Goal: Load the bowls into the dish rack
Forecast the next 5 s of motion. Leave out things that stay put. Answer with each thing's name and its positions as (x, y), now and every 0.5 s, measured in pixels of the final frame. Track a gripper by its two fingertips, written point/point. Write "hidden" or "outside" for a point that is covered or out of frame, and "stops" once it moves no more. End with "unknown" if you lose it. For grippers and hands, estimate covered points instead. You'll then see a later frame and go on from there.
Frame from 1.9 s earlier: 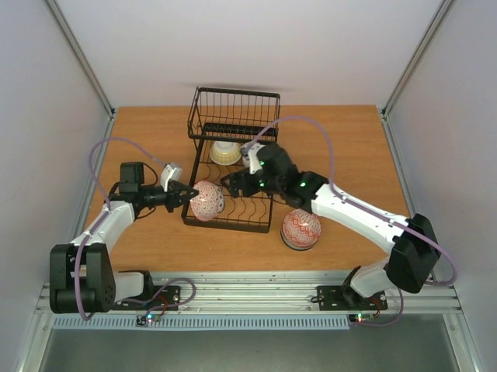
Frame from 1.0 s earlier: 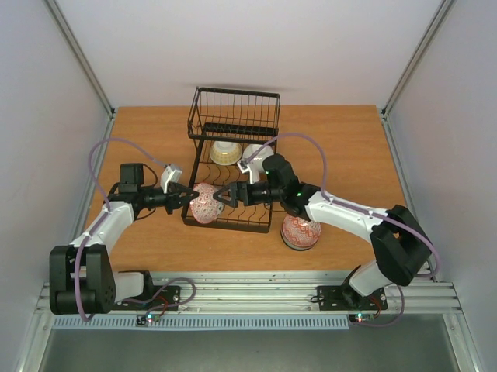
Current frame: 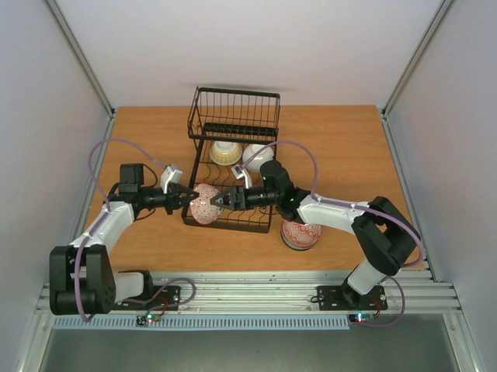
white dotted bowl with red patterned interior: (206, 204) (229, 194) hidden hidden (252, 182) (256, 176) (255, 178) (253, 185) hidden (253, 188) (253, 188)
robot's left gripper: (198, 192)/(198, 193) (188, 181)/(197, 190) stops
robot's right gripper: (212, 210)/(216, 201) (222, 200)/(234, 189) (227, 201)/(240, 184) (238, 195)/(248, 179) (242, 195)/(250, 179) (246, 188)/(254, 172) (242, 194)/(254, 172) (235, 204)/(248, 180) (250, 197)/(271, 177) (294, 208)/(310, 200) (305, 224)/(322, 218)

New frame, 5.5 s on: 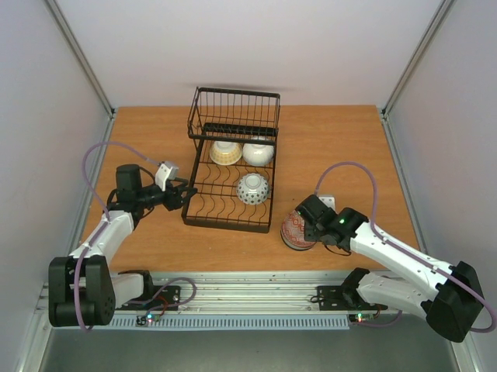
blue zigzag bowl with red patterned interior: (301, 228) (300, 228) (303, 219) (252, 197) (215, 189) (208, 190) (204, 194) (204, 201) stops
robot's left gripper: (188, 180)/(197, 189) (188, 180)/(197, 189) (188, 180)/(197, 189) (188, 181)/(197, 189) (189, 183)/(197, 191) (189, 183)/(197, 191) (190, 185)/(191, 185) (195, 190)/(196, 190) stops
robot's right gripper: (307, 230)/(316, 227) (313, 227)/(314, 227) (317, 220)/(317, 220) (263, 193)/(263, 193) (225, 182)/(225, 182) (218, 183)/(218, 183) (211, 186)/(211, 186) (211, 199)/(226, 182) (207, 212)/(217, 195) (207, 215)/(217, 200) (207, 212)/(213, 202)

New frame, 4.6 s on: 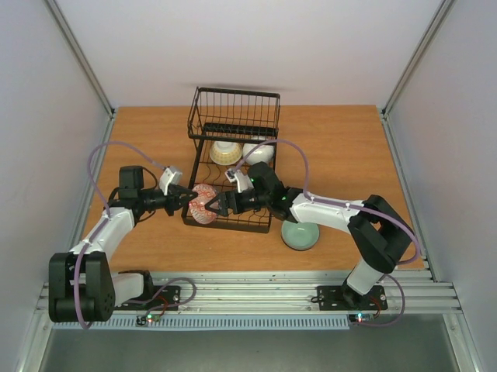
blue zigzag bowl with red patterned interior: (205, 204) (205, 204) (218, 188) hidden (222, 179) (221, 179) (220, 179) (220, 183) (223, 186) (223, 188) (223, 191)
robot's left gripper: (197, 192)/(197, 192) (196, 192)/(197, 193) (188, 180)/(196, 187) (185, 177)/(194, 183) (185, 178)/(193, 185) (183, 179)/(192, 185) (182, 178)/(191, 184) (180, 174)/(189, 180) (186, 171)/(194, 179) (190, 171)/(198, 180) (194, 173)/(201, 182)
robot's right gripper: (207, 215)/(216, 200) (207, 212)/(213, 202) (213, 199)/(225, 186) (214, 199)/(222, 182) (218, 192)/(221, 175) (217, 188)/(219, 172) (214, 192)/(216, 172) (209, 203)/(214, 177) (208, 207)/(215, 180) (208, 208)/(216, 181) (210, 210)/(219, 184)

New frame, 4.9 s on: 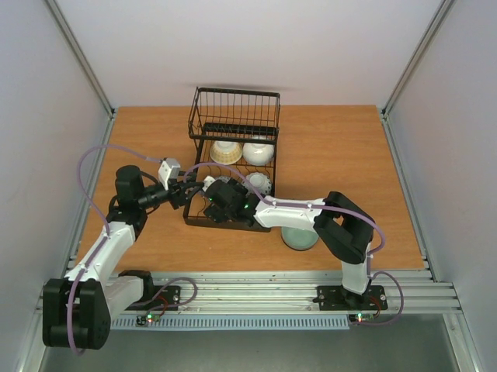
pale green bowl: (300, 232) (300, 232) (300, 232) (300, 232) (300, 232) (300, 232) (300, 232) (298, 229) (281, 206) (245, 190) (214, 182)
robot's left gripper: (194, 173)/(201, 182) (191, 170)/(198, 180) (182, 174)/(190, 181) (173, 172)/(183, 177) (174, 173)/(184, 178) (175, 174)/(185, 179) (175, 174)/(185, 179) (175, 175)/(186, 180) (184, 178)/(192, 184) (191, 184)/(197, 192) (191, 185)/(197, 193)
robot's right gripper: (210, 210)/(219, 184) (207, 206)/(216, 179) (211, 171)/(228, 148) (261, 188)/(280, 176) (305, 223)/(317, 219) (310, 234)/(320, 232) (311, 232)/(312, 232) (314, 230)/(315, 230) (295, 202)/(295, 202) (251, 173)/(251, 173) (223, 173)/(224, 172)

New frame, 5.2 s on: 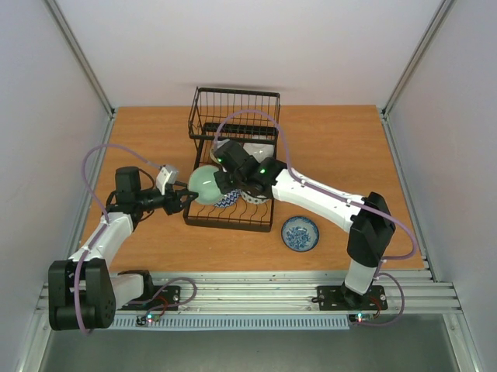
white dotted bowl with red patterned interior: (256, 188) (256, 188) (256, 188) (256, 188) (256, 188) (256, 188) (256, 188) hidden hidden (256, 183) (256, 176)
pale green bowl: (207, 184) (201, 191) (203, 197) (205, 204) (206, 208) (205, 206) (209, 205) (230, 202) (249, 200) (252, 205) hidden
robot's left gripper: (191, 185)/(197, 193) (189, 185)/(189, 185) (193, 188)/(193, 188) (195, 192)/(195, 192) (197, 197)/(197, 197) (196, 194)/(196, 195) (195, 193)/(196, 194) (186, 179)/(193, 186) (183, 176)/(191, 183) stops
robot's right gripper: (217, 176)/(217, 175) (211, 186)/(211, 186) (210, 191)/(224, 173) (213, 210)/(225, 190) (210, 210)/(220, 191) (209, 216)/(216, 201) (210, 214)/(215, 202) (227, 205)/(239, 189) (243, 212)/(253, 192) (243, 214)/(250, 194) (250, 212)/(254, 192)

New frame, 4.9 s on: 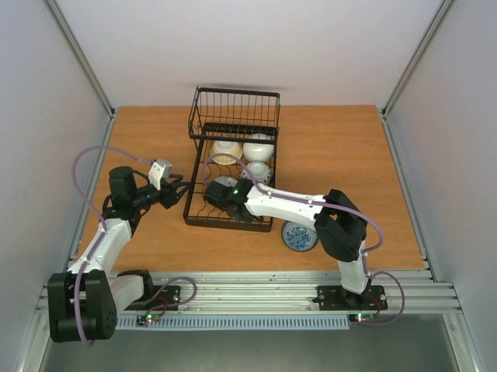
blue floral bowl: (300, 234) (300, 234) (300, 234) (300, 234) (300, 234) (300, 234) (300, 234) (299, 234) (298, 234) (295, 231) (259, 195)
robot's left gripper: (182, 175)/(190, 182) (182, 175)/(190, 182) (182, 175)/(190, 182) (182, 175)/(190, 182) (182, 175)/(190, 182) (182, 175)/(190, 182) (182, 175)/(190, 182) (183, 176)/(191, 183) (183, 176)/(191, 183) (185, 178)/(193, 185) (193, 185)/(198, 193)
robot's right gripper: (249, 212)/(254, 192) (249, 215)/(254, 189) (245, 216)/(253, 189) (244, 220)/(251, 192) (240, 222)/(248, 194) (241, 213)/(256, 186) (282, 219)/(302, 206) (298, 234)/(318, 226) (307, 241)/(311, 240) (308, 231)/(309, 231) (267, 190)/(267, 190)

